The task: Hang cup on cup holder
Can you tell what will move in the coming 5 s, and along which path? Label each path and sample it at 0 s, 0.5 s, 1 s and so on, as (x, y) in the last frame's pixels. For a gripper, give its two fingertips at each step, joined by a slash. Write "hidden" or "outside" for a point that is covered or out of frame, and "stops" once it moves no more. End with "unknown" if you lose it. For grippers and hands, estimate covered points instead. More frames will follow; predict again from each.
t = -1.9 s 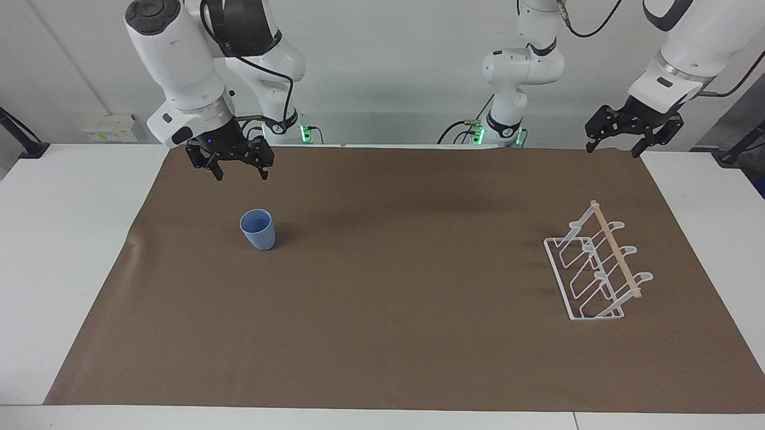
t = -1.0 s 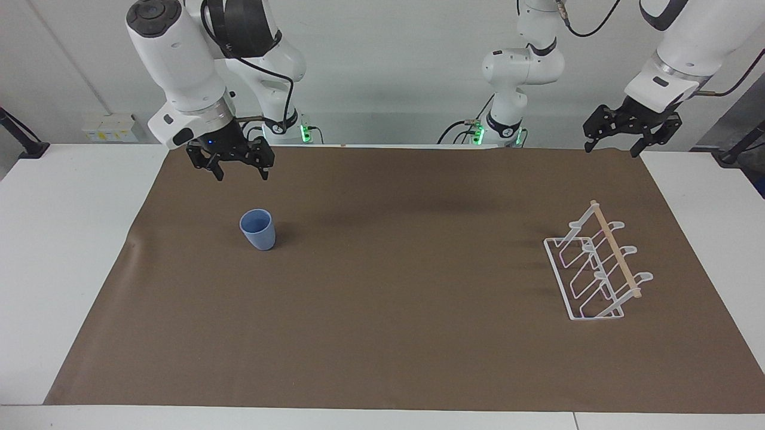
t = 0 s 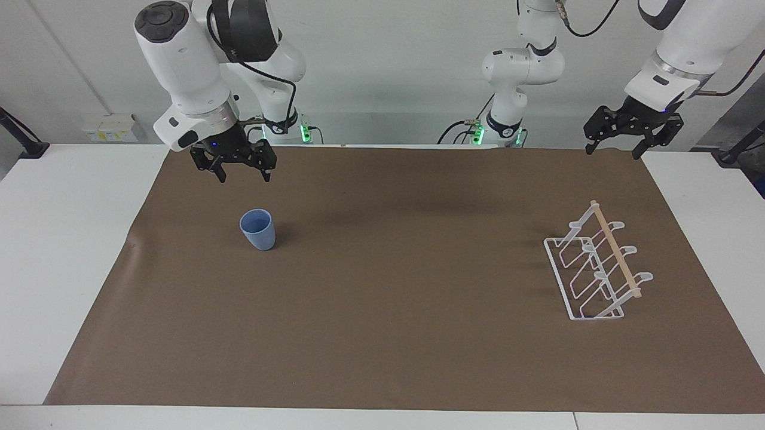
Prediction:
blue plastic cup: (258, 229) (258, 229) (258, 229) (258, 229) (258, 229) (258, 229) (258, 229) (259, 231) (259, 232) (255, 227) (239, 212)
robot's right gripper: (225, 179)/(266, 178) (232, 185)/(271, 186) (237, 199)/(275, 199) (243, 211)/(279, 211) (251, 223)/(285, 222) (257, 228)/(290, 227) (258, 228)/(289, 228) (271, 230)/(278, 230) (272, 230)/(274, 230) (270, 225)/(272, 225) (253, 206)/(256, 206)

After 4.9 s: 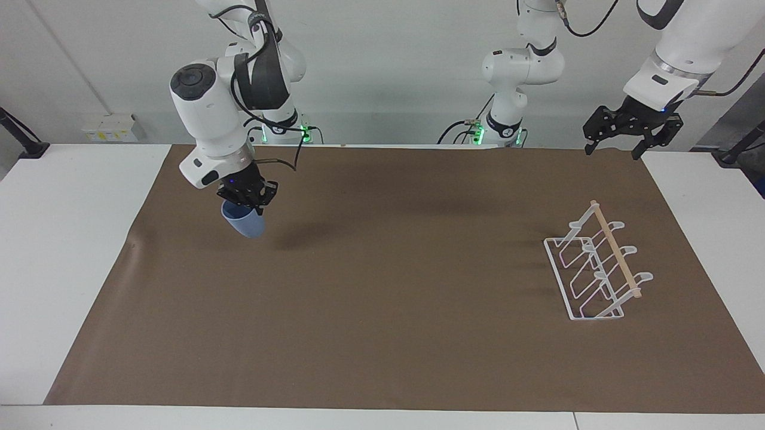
blue plastic cup: (244, 217) (232, 197) (242, 183) (285, 177) (343, 162) (383, 150) (412, 146) (416, 145) (415, 145) (416, 146) (425, 155)
robot's left gripper: (591, 151)/(634, 155) (588, 150)/(631, 155) (554, 153)/(594, 171) (511, 151)/(544, 178) (485, 151)/(509, 181) (450, 143)/(463, 172) (437, 138)/(447, 166) (426, 133)/(436, 162) (423, 137)/(431, 160) (423, 138)/(431, 160) (432, 145)/(440, 167)
robot's right gripper: (258, 212)/(260, 212) (247, 189)/(249, 188) (253, 175)/(256, 175) (293, 166)/(295, 165) (347, 150)/(349, 149) (385, 139)/(386, 139) (417, 138)/(418, 138) (417, 140)/(418, 140) (416, 141)/(417, 141) (415, 141)/(418, 141) (409, 139)/(422, 140)

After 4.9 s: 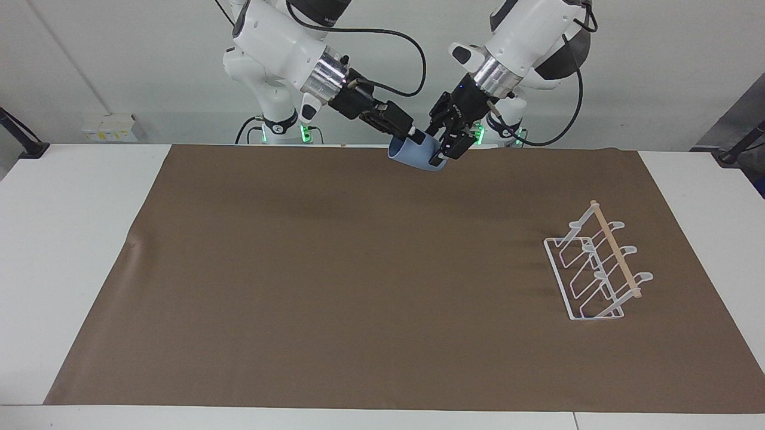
blue plastic cup: (417, 150) (448, 166) (504, 181) (564, 201) (593, 220) (612, 231) (612, 242) (616, 250) (617, 256) stops
robot's left gripper: (427, 142)/(435, 164) (460, 158)/(470, 179) (507, 168)/(518, 189) (570, 183)/(588, 202) (599, 204)/(621, 224) (613, 211)/(634, 230) (614, 221)/(631, 243) (616, 230)/(634, 253) (617, 237)/(634, 259) stops
robot's right gripper: (409, 139)/(422, 140) (409, 139)/(421, 140) (387, 155)/(402, 149) (334, 173)/(353, 167) (280, 161)/(300, 158) (236, 167)/(258, 165) (227, 174)/(258, 172) (219, 184)/(261, 182) (229, 194)/(258, 192) stops

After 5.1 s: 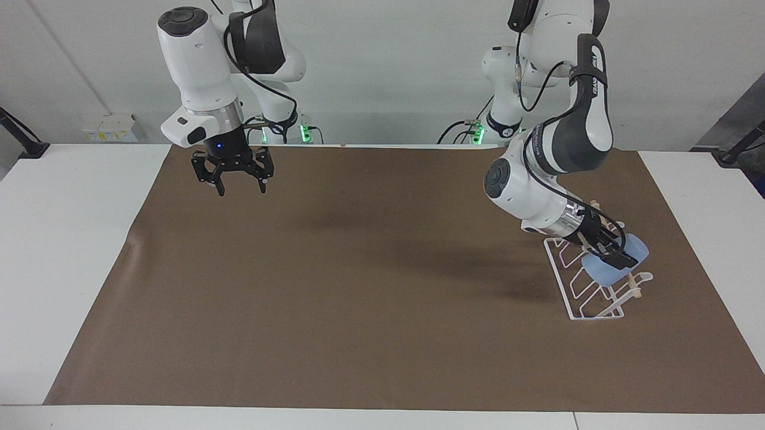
blue plastic cup: (614, 260) (582, 287) stops
robot's left gripper: (616, 238)/(634, 262) (612, 235)/(635, 263) (598, 214)/(634, 233) (575, 173)/(616, 187) (564, 152)/(608, 163) (564, 151)/(609, 157) (570, 154)/(615, 158) (570, 154)/(614, 158) (571, 150)/(615, 154) (570, 149)/(613, 153) (585, 145)/(627, 148)

